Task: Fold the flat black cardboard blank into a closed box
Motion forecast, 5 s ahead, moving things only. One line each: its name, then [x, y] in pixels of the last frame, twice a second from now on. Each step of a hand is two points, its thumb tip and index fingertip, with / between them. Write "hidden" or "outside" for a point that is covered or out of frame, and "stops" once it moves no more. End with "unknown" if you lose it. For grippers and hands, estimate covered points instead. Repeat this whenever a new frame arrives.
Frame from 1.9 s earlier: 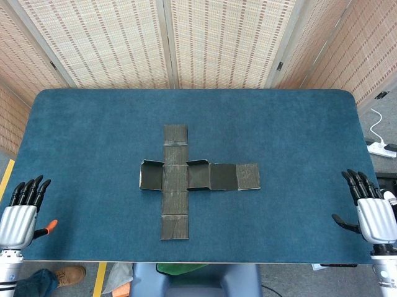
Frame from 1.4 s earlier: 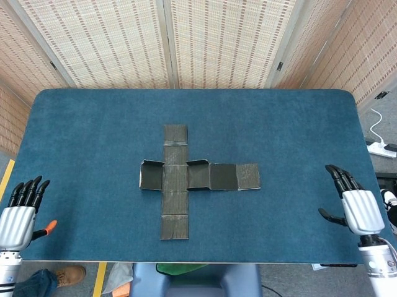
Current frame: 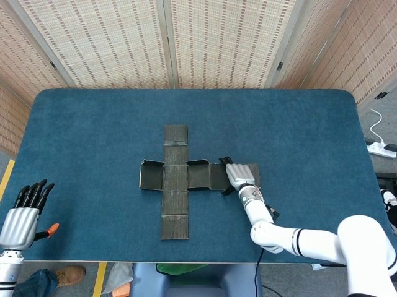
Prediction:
black cardboard box blank: [189, 179] [189, 179] [188, 179] [186, 182] [184, 186] [183, 187] [184, 188] [185, 190] [185, 191] [187, 194] [189, 195]
left robot hand: [58, 224]/[54, 184] [58, 224]/[55, 184] [60, 222]/[56, 182] [73, 206]/[70, 172] [108, 186]/[113, 161] [130, 192]/[139, 157] [146, 197]/[156, 159] [162, 199]/[170, 161] [167, 208]/[173, 171] [170, 213]/[174, 179] [174, 216]/[174, 183]
right robot hand: [223, 194]/[220, 159] [222, 194]/[218, 160] [222, 193]/[218, 160] [220, 191]/[214, 162] [218, 194]/[210, 164] [216, 195]/[207, 164] [213, 193]/[203, 164] [203, 188]/[191, 165] [192, 187]/[179, 170] [187, 190]/[170, 174] [188, 192]/[167, 175]

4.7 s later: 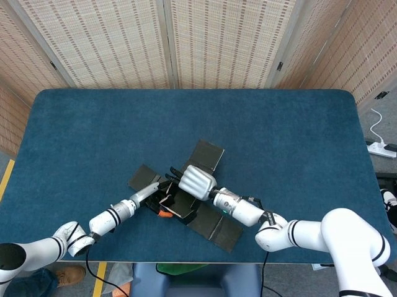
black cardboard box blank: [188, 195] [190, 195] [177, 180] [160, 157] [155, 152] [158, 163] [156, 167] [156, 166] [158, 170] [159, 173] [161, 173]
left robot hand: [172, 215]/[174, 182] [176, 216]/[175, 184] [162, 203]/[158, 172] [148, 182]/[141, 161] [145, 178]/[139, 159] [151, 188]/[144, 168] [153, 195]/[147, 169] [154, 198]/[149, 169] [156, 202]/[152, 172] [160, 205]/[157, 174] [162, 204]/[159, 174]
right robot hand: [186, 192]/[166, 175] [189, 192]/[167, 176] [198, 191]/[184, 169] [228, 186]/[217, 154] [215, 182]/[208, 145] [191, 182]/[174, 141] [186, 184]/[166, 147] [182, 188]/[161, 155] [179, 193]/[160, 167] [174, 198]/[155, 174] [173, 200]/[157, 179]

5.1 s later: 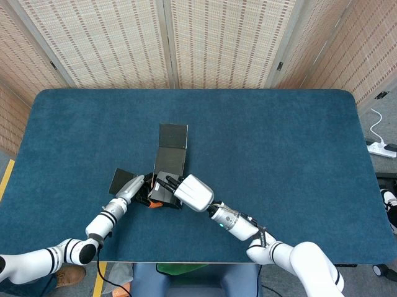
black cardboard box blank: [161, 173] [163, 173] [165, 173] [167, 173] [170, 172] [170, 172] [170, 174] [170, 174] [170, 174] [171, 176] [179, 173]
left robot hand: [162, 204]/[159, 174] [163, 205]/[161, 173] [163, 206]/[162, 174] [164, 207]/[164, 173] [165, 206]/[165, 172] [165, 207]/[165, 173] [167, 209]/[167, 175] [168, 209]/[167, 175] [169, 209]/[167, 176] [169, 210]/[169, 178] [166, 208]/[169, 180]
right robot hand: [173, 200]/[158, 180] [173, 201]/[163, 185] [174, 204]/[167, 190] [175, 205]/[167, 194] [176, 205]/[169, 193] [176, 206]/[168, 194] [177, 210]/[170, 196] [178, 210]/[171, 197] [179, 211]/[172, 197] [181, 212]/[175, 199] [186, 209]/[181, 197]

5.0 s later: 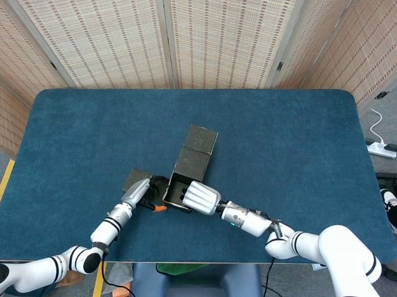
black cardboard box blank: [179, 173] [180, 174] [180, 174] [180, 174] [177, 167] [175, 164] [173, 160] [171, 155] [168, 150] [167, 155] [177, 167]
left robot hand: [166, 208]/[169, 180] [164, 207]/[164, 169] [157, 207]/[154, 166] [154, 207]/[151, 165] [153, 207]/[150, 164] [154, 209]/[152, 166] [151, 209]/[149, 166] [148, 204]/[145, 164] [151, 217]/[148, 203] [158, 228]/[161, 215] [141, 198]/[137, 171]
right robot hand: [186, 209]/[181, 197] [207, 204]/[188, 183] [218, 217]/[212, 180] [199, 216]/[206, 177] [193, 206]/[201, 168] [189, 204]/[198, 166] [184, 198]/[196, 165] [181, 192]/[192, 160] [176, 184]/[189, 153] [182, 187]/[195, 156] [192, 202]/[202, 168]

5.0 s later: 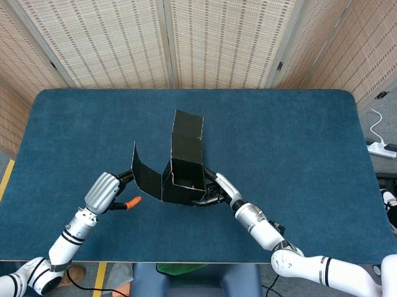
black cardboard box blank: [177, 167] [178, 171] [179, 173] [180, 175] [180, 178] [179, 181] [177, 183] [179, 177] [178, 171] [177, 167] [177, 166]
left robot hand: [141, 198]/[137, 171] [156, 199]/[159, 181] [163, 201]/[172, 182] [166, 206]/[176, 189] [169, 210]/[179, 193] [170, 212]/[178, 199] [169, 213]/[176, 202] [167, 210]/[177, 196] [158, 203]/[168, 182] [147, 197]/[156, 176] [147, 204]/[153, 168]
right robot hand: [192, 202]/[202, 168] [190, 207]/[197, 173] [191, 210]/[196, 176] [195, 212]/[197, 178] [196, 215]/[196, 181] [196, 218]/[196, 184] [195, 220]/[195, 186] [195, 217]/[196, 181] [191, 212]/[195, 176] [188, 210]/[194, 172] [194, 209]/[199, 169]

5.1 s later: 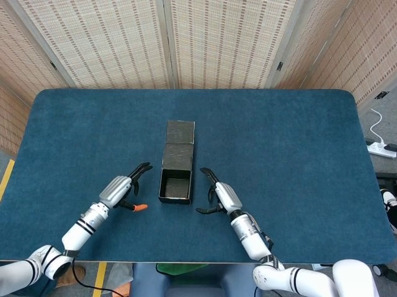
black cardboard box blank: [177, 166] [177, 166] [177, 165] [177, 164] [174, 163] [179, 170] [172, 192] [170, 195] [169, 196] [169, 193] [169, 186]
left robot hand: [147, 206]/[153, 166] [159, 204]/[159, 167] [166, 202]/[164, 166] [168, 202]/[163, 167] [166, 203]/[159, 169] [169, 210]/[164, 174] [160, 204]/[159, 171] [157, 205]/[157, 170] [150, 204]/[153, 166] [133, 198]/[139, 159] [131, 196]/[136, 156]
right robot hand: [196, 209]/[200, 169] [204, 198]/[209, 152] [210, 193]/[217, 147] [212, 187]/[221, 146] [210, 176]/[221, 140] [180, 158]/[189, 129] [167, 185]/[168, 142] [172, 202]/[162, 159] [175, 208]/[159, 168] [178, 207]/[160, 177] [177, 202]/[165, 184]

